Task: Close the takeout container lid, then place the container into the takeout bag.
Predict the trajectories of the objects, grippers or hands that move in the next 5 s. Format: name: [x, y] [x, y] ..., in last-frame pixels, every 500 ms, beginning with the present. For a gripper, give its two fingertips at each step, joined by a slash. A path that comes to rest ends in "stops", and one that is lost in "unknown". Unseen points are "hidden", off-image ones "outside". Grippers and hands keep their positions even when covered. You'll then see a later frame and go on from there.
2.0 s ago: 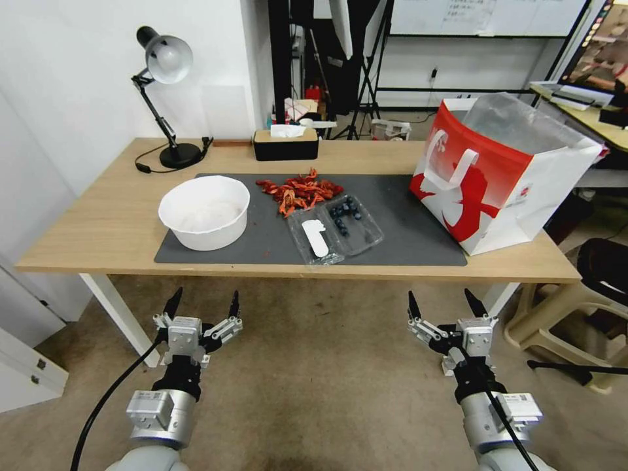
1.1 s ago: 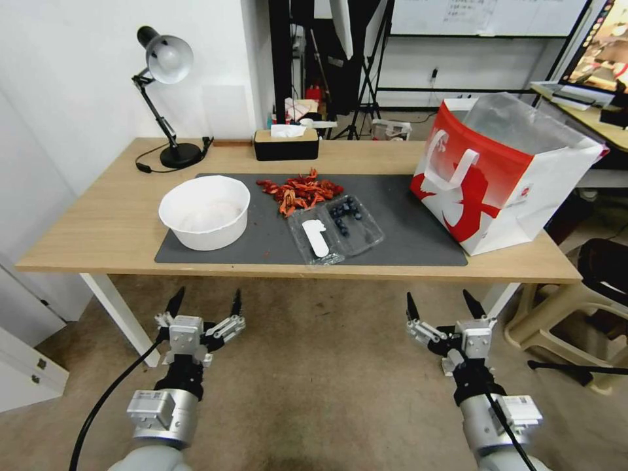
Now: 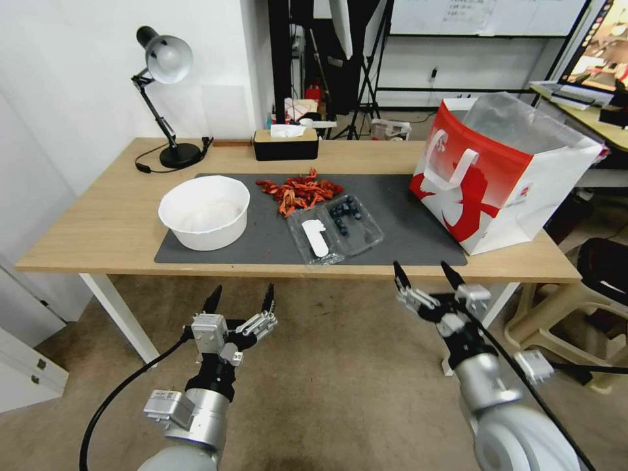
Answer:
robot's left gripper: [222, 286]/[271, 284] [214, 284]/[262, 281] [212, 289]/[260, 285] [214, 293]/[260, 288] [215, 295]/[262, 290] [216, 296]/[263, 292] [218, 298]/[265, 295] [219, 300]/[266, 298] stops
robot's right gripper: [440, 262]/[395, 262] [414, 225]/[375, 231] [407, 216]/[368, 223] [407, 213]/[369, 222] [395, 219]/[359, 229] [397, 222]/[360, 231] [396, 222]/[360, 231] [401, 223]/[365, 232] [411, 223]/[374, 231] [418, 228]/[380, 235] [417, 233]/[379, 241]

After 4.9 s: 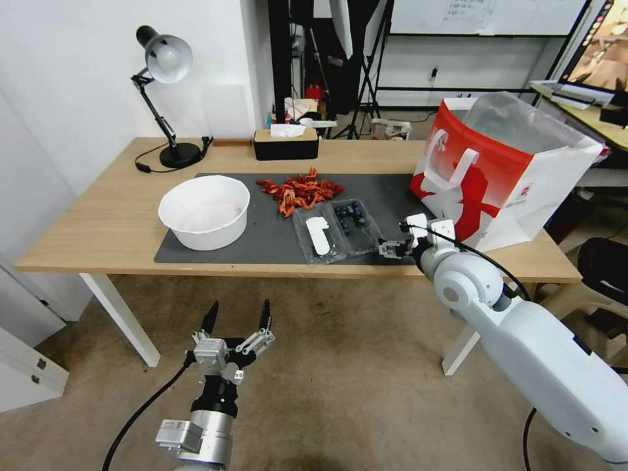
robot's left gripper: [219, 302]/[267, 300] [220, 303]/[268, 301] [220, 304]/[268, 302] [219, 303]/[267, 301] [220, 304]/[268, 302] [220, 302]/[268, 300] [222, 300]/[270, 299] [228, 298]/[274, 298] [245, 298]/[284, 291] [296, 266]/[319, 250] [334, 254]/[356, 225]
robot's right gripper: [418, 231]/[379, 239] [413, 236]/[375, 244] [409, 239]/[371, 247] [405, 239]/[367, 246] [409, 235]/[370, 242] [424, 220]/[383, 226] [451, 215]/[404, 219] [494, 271]/[439, 268] [479, 291]/[427, 290] [481, 294]/[428, 294] [486, 298]/[433, 296]

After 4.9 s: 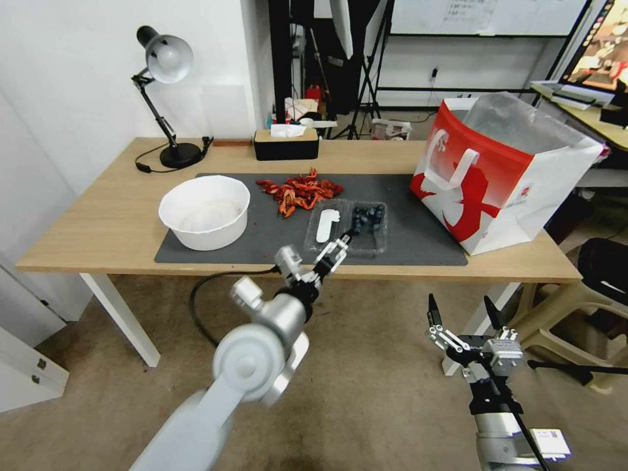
clear plastic clamshell container: [346, 227] [346, 227] [346, 227] [346, 227] [345, 226] [344, 225] [346, 220] [356, 218] [363, 218] [368, 220] [370, 223]
robot's left gripper: [329, 261]/[351, 234] [333, 254]/[354, 225] [334, 256]/[355, 227] [333, 255]/[354, 226] [330, 253]/[350, 225] [325, 250]/[344, 221] [327, 240]/[344, 211] [334, 225]/[359, 205] [356, 217]/[385, 204] [374, 220]/[403, 204] [378, 232]/[395, 220]

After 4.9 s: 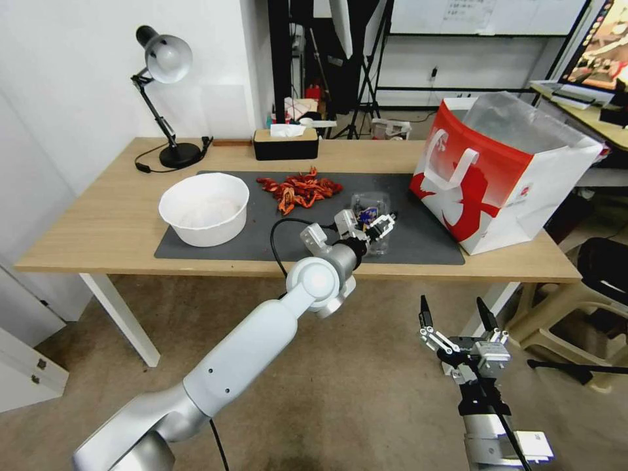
robot's left gripper: [378, 229]/[398, 214] [379, 228]/[384, 226] [381, 228]/[381, 228] [375, 228]/[375, 227] [373, 229]/[373, 228] [372, 228]/[372, 228] [370, 229]/[370, 229] [367, 227]/[368, 227] [360, 222]/[360, 222] [340, 224]/[340, 224] [299, 238]/[314, 236]
robot's right gripper: [477, 299]/[423, 297] [478, 264]/[429, 260] [456, 237]/[430, 219] [425, 223]/[401, 204] [404, 221]/[378, 203] [389, 227]/[364, 209] [379, 228]/[356, 212] [367, 228]/[360, 223] [368, 225]/[365, 223] [370, 223]/[367, 221] [369, 218]/[366, 216]

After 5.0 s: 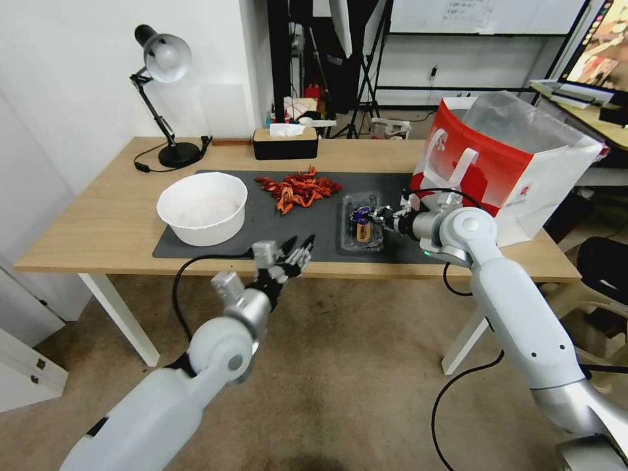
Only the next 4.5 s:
clear plastic clamshell container: [362, 222] [409, 169] [456, 116] [502, 63] hidden hidden hidden hidden hidden hidden
robot's left gripper: [299, 238]/[314, 236] [244, 268]/[282, 270] [220, 285]/[262, 285] [219, 289]/[260, 289] [220, 291]/[260, 290] [221, 291]/[261, 290] [218, 286]/[259, 285] [214, 286]/[255, 285] [209, 284]/[250, 283] [214, 290]/[255, 289]
robot's right gripper: [369, 218]/[366, 216] [366, 201]/[364, 199] [392, 149]/[390, 146] [538, 50]/[534, 46] [558, 84]/[550, 80] [553, 109]/[522, 94] [525, 87]/[479, 84] [500, 169]/[451, 180] [511, 256]/[461, 257] [500, 286]/[453, 284]

